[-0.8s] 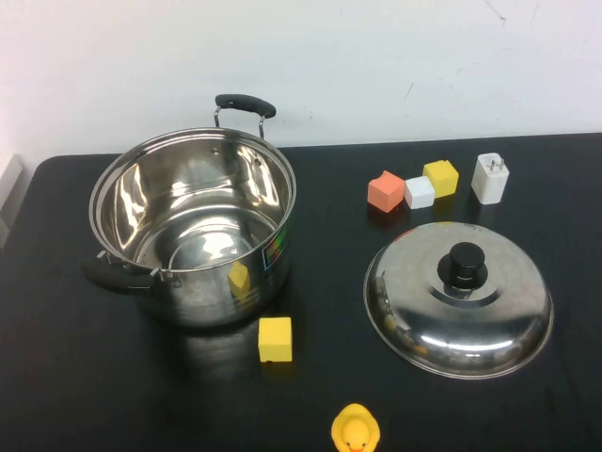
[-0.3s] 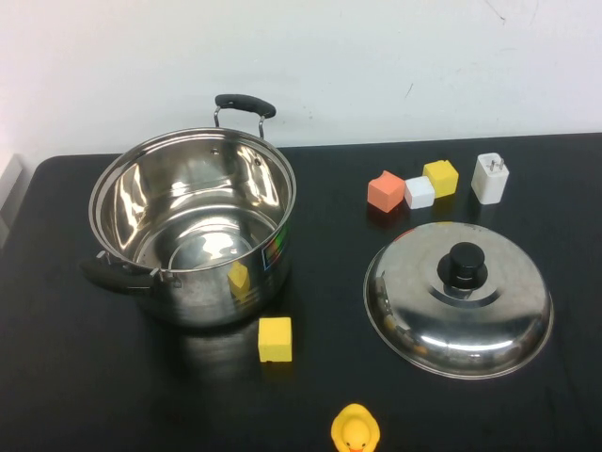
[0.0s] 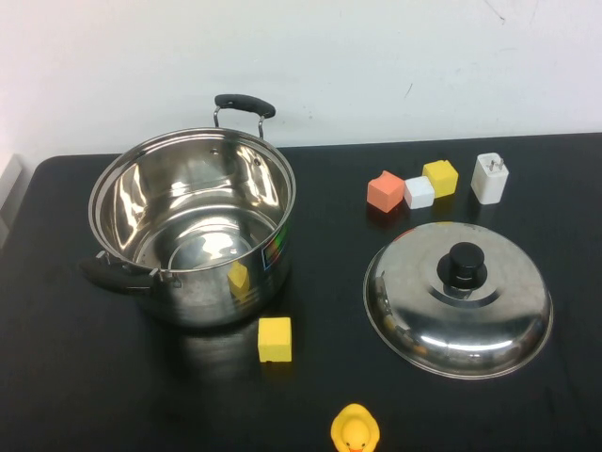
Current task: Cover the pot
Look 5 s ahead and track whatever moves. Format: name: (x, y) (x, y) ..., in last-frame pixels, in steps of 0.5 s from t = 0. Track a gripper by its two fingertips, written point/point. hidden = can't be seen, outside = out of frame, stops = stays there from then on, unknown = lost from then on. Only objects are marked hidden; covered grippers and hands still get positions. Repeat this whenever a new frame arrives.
steel lid with black knob: (459, 298) (459, 298) (459, 298) (459, 298) (459, 298) (459, 298) (461, 296) (423, 277) (325, 234) (227, 191) (196, 184)
robot's right gripper: outside outside outside outside outside (461, 208)/(503, 187) (437, 266)/(472, 248) (436, 214)/(462, 198) (365, 110)/(395, 86) (185, 97)/(209, 77) (157, 141)/(178, 121)

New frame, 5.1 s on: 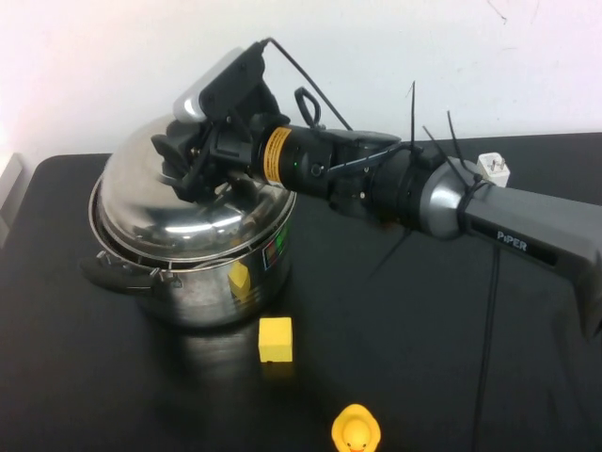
robot's right gripper: (161, 146)/(182, 125) (163, 152)/(183, 132) (154, 153)/(174, 133) (162, 152)/(183, 133) (162, 152)/(184, 134) (146, 69)/(165, 47) (237, 70)/(237, 69) (475, 145)/(475, 145) outside outside outside

